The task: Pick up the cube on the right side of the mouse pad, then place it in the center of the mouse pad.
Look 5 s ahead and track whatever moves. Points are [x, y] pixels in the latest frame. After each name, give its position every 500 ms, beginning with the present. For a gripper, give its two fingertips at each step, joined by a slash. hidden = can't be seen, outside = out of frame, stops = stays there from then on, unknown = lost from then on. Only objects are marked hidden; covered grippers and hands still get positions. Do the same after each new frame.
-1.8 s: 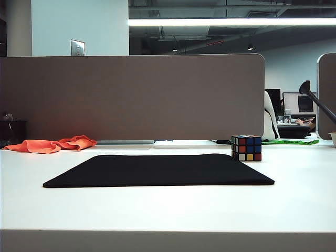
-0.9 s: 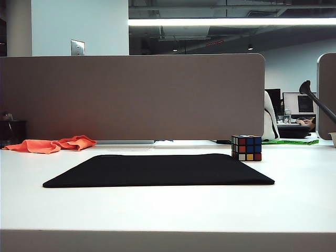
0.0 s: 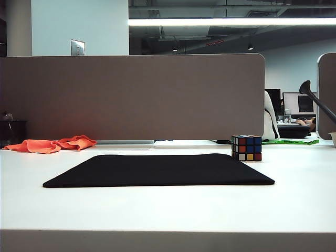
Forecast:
Rubik's cube: [246, 148] [246, 148] [246, 148] [246, 148] [247, 148] [250, 148] [251, 148] [250, 148] [249, 141] [231, 128] [193, 124]
robot's right gripper: outside [263, 73]/[274, 71] [232, 108]/[266, 108] [229, 130]/[261, 129] [229, 140]/[262, 139] [235, 137]/[267, 137] [234, 143]/[267, 144] [237, 143]/[260, 144] [237, 143]/[260, 144] [224, 118]/[246, 121] [180, 118]/[202, 121]

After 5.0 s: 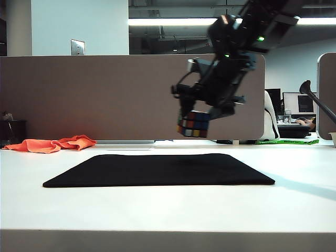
Rubik's cube: [194, 124] [163, 126] [165, 138] [166, 147] [166, 151] stops
robot's right gripper: [180, 117]/[202, 121] [149, 118]/[175, 121] [150, 127]/[177, 132] [154, 144]/[181, 147] [152, 145]/[179, 148] [151, 144]/[178, 147] [151, 145]/[178, 148] [151, 146]/[178, 149] [150, 152]/[182, 155] [149, 118]/[181, 123] [183, 65]/[186, 65]

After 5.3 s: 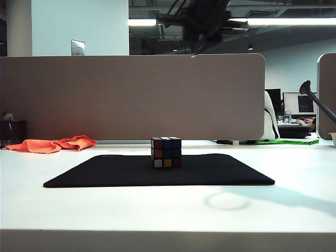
robot's right gripper: [195, 54]/[196, 55] [244, 29]/[245, 29] [332, 40]/[334, 40] outside outside outside outside outside outside outside outside

